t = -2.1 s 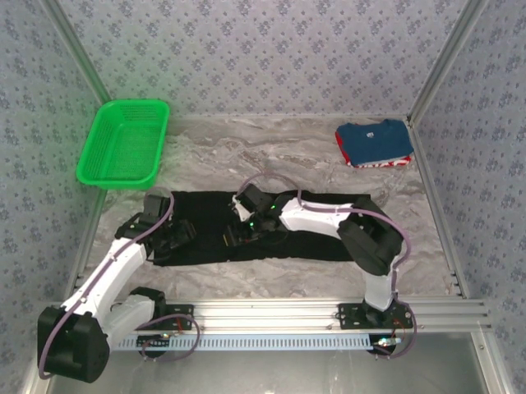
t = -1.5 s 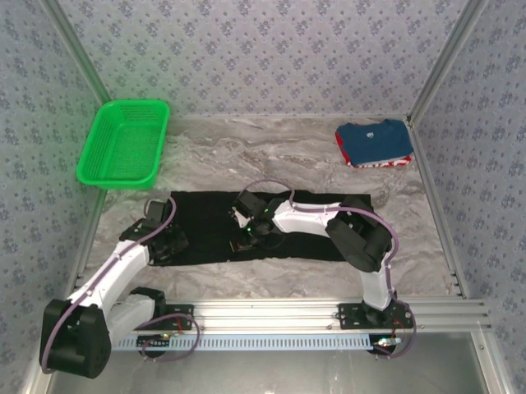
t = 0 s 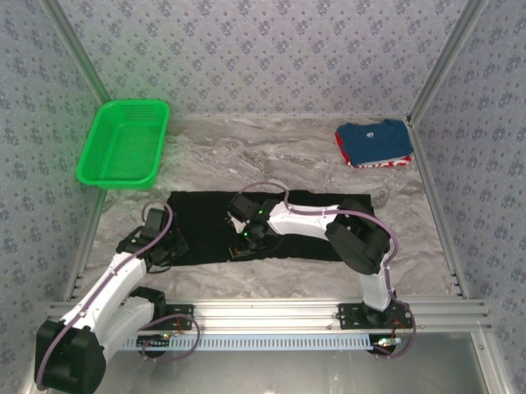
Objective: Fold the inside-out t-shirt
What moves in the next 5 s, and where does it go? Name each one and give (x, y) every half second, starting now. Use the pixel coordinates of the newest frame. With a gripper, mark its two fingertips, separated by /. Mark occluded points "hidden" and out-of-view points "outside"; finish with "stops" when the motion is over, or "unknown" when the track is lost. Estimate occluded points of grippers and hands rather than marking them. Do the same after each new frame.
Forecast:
robot's left gripper: (182, 246)/(182, 246) (181, 244)/(181, 244) (181, 244)/(181, 244) (181, 244)/(181, 244) (178, 250)/(183, 247) (185, 246)/(194, 241) (179, 240)/(192, 233) (156, 229)/(179, 217) (164, 225)/(189, 215) (173, 223)/(197, 215) (170, 226)/(193, 217)
robot's right gripper: (236, 255)/(236, 255) (237, 251)/(241, 251) (232, 255)/(241, 253) (239, 255)/(241, 254) (242, 256)/(246, 256) (236, 247)/(245, 245) (234, 241)/(244, 239) (250, 230)/(262, 226) (261, 226)/(272, 224) stops

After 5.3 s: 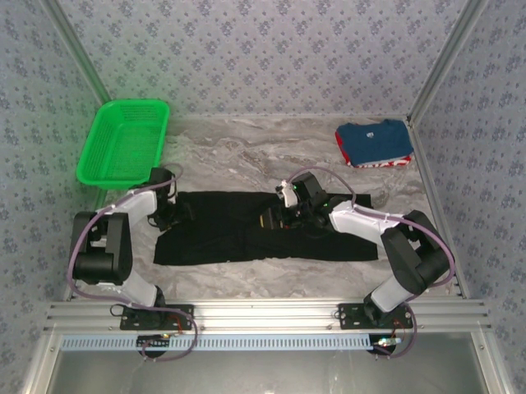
black t-shirt with floral print: (265, 227) (266, 227) (255, 225) (246, 223) (276, 223) (294, 223) (296, 222) (301, 222) (306, 221) (309, 220) (311, 221)
robot's left gripper: (174, 225)/(190, 219) (184, 222)/(187, 221) (175, 220)/(175, 220) (175, 208)/(175, 208) (262, 192)/(262, 191) (292, 194)/(292, 194) (298, 191)/(298, 191) (307, 193)/(307, 192) (316, 188)/(316, 187) (321, 188)/(321, 188) (327, 195)/(327, 195)
robot's right gripper: (261, 222)/(272, 223) (263, 221)/(273, 221) (274, 214)/(285, 215) (291, 204)/(302, 205) (315, 195)/(328, 196) (329, 204)/(342, 206) (326, 220)/(338, 224) (325, 220)/(337, 223) (325, 222)/(337, 225) (325, 221)/(336, 225) (332, 213)/(344, 217)

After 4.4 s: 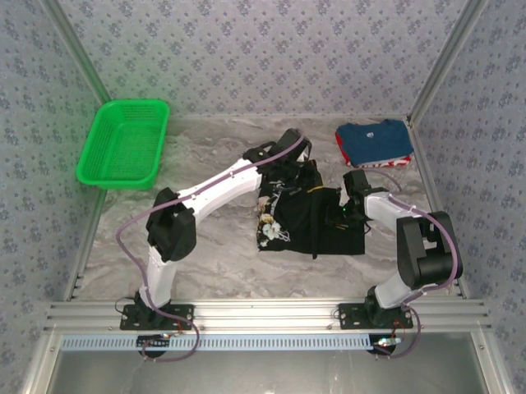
black t-shirt with floral print: (309, 220) (310, 221) (316, 222) (318, 222) (319, 222) (321, 221) (318, 221) (301, 225) (274, 232) stops
robot's left gripper: (320, 187)/(320, 187) (325, 195)/(325, 195) (341, 201)/(349, 197) (343, 198)/(362, 193) (341, 198)/(362, 195) (298, 200)/(319, 201) (287, 204)/(305, 203) (262, 217)/(280, 215) (233, 229)/(253, 224) (228, 223)/(248, 218) (226, 229)/(246, 224)
robot's right gripper: (325, 221)/(336, 225) (328, 214)/(340, 218) (348, 211)/(361, 216) (367, 209)/(380, 216) (370, 205)/(384, 212) (360, 205)/(375, 213) (358, 211)/(371, 219) (333, 214)/(345, 219) (288, 211)/(306, 208) (276, 231)/(290, 227) (326, 226)/(333, 227)

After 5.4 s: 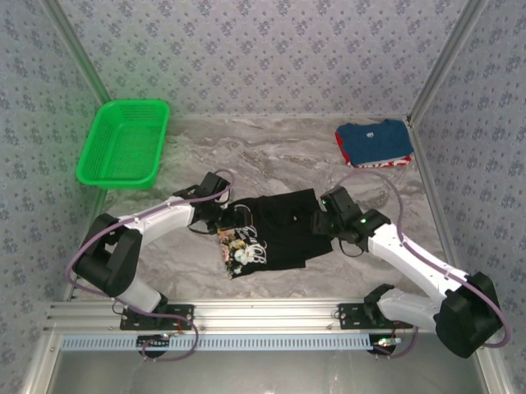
robot's left gripper: (229, 229)/(248, 223) (229, 228)/(248, 224) (229, 228)/(248, 224) (229, 230)/(249, 227) (231, 230)/(251, 228) (233, 229)/(253, 226) (231, 228)/(251, 226) (231, 228)/(251, 226) (233, 221)/(253, 219) (233, 223)/(253, 221) (241, 203)/(261, 202)
robot's right gripper: (318, 222)/(335, 224) (282, 215)/(299, 213) (285, 213)/(289, 213) (304, 188)/(308, 188) (316, 200)/(330, 201) (324, 224)/(332, 225) (332, 233)/(333, 233) (332, 236)/(344, 237) (296, 191)/(304, 191) (308, 190)/(314, 191) (309, 210)/(320, 210)

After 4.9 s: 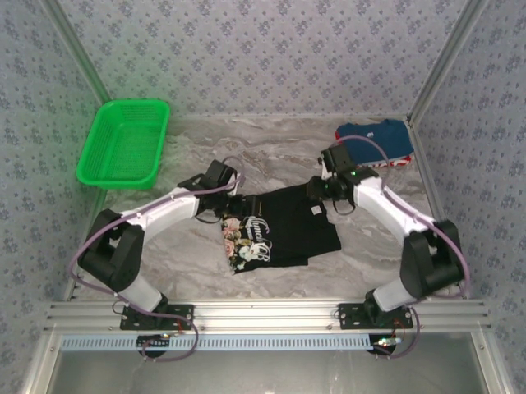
black t-shirt with floral print: (279, 228) (279, 228) (270, 225) (266, 224) (266, 224) (266, 223) (265, 222) (263, 221) (264, 180) (266, 168) (270, 193)
robot's left gripper: (236, 211)/(257, 210) (240, 208)/(259, 207) (232, 239)/(252, 239) (226, 193)/(245, 189) (233, 178)/(251, 176) (240, 181)/(252, 179) (248, 185)/(254, 184) (251, 186)/(252, 186) (239, 160)/(240, 160) (233, 124)/(234, 124) (249, 215)/(249, 215)
robot's right gripper: (312, 192)/(322, 192) (314, 241)/(324, 243) (294, 194)/(304, 193) (302, 180)/(319, 181) (299, 188)/(317, 191) (292, 189)/(307, 192) (291, 189)/(301, 191) (289, 188)/(290, 188) (283, 155)/(284, 155) (281, 119)/(282, 119) (289, 199)/(290, 199)

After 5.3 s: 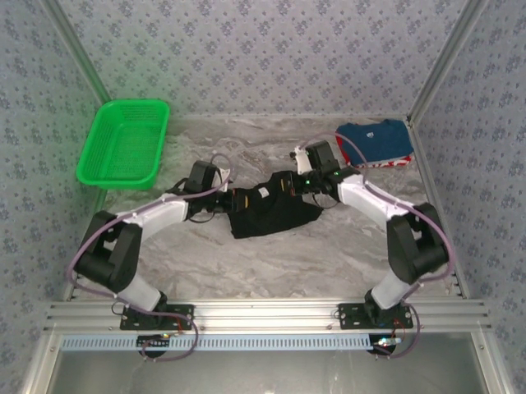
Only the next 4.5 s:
black t-shirt with floral print: (272, 208) (270, 204) (268, 201) (267, 199) (266, 199) (265, 199) (265, 199) (266, 199) (264, 199) (265, 205)
robot's left gripper: (245, 203)/(246, 203) (238, 195)/(240, 195) (220, 194)/(231, 192) (218, 188)/(237, 186) (228, 202)/(246, 200) (229, 204)/(247, 203) (229, 200)/(247, 198) (228, 194)/(247, 192) (226, 197)/(244, 195) (215, 200)/(234, 196)
robot's right gripper: (284, 185)/(285, 185) (274, 177)/(275, 177) (275, 173)/(283, 172) (293, 180)/(311, 180) (287, 194)/(302, 197) (284, 195)/(289, 197) (293, 192)/(302, 196) (292, 199)/(306, 203) (291, 203)/(293, 204) (294, 219)/(300, 221)

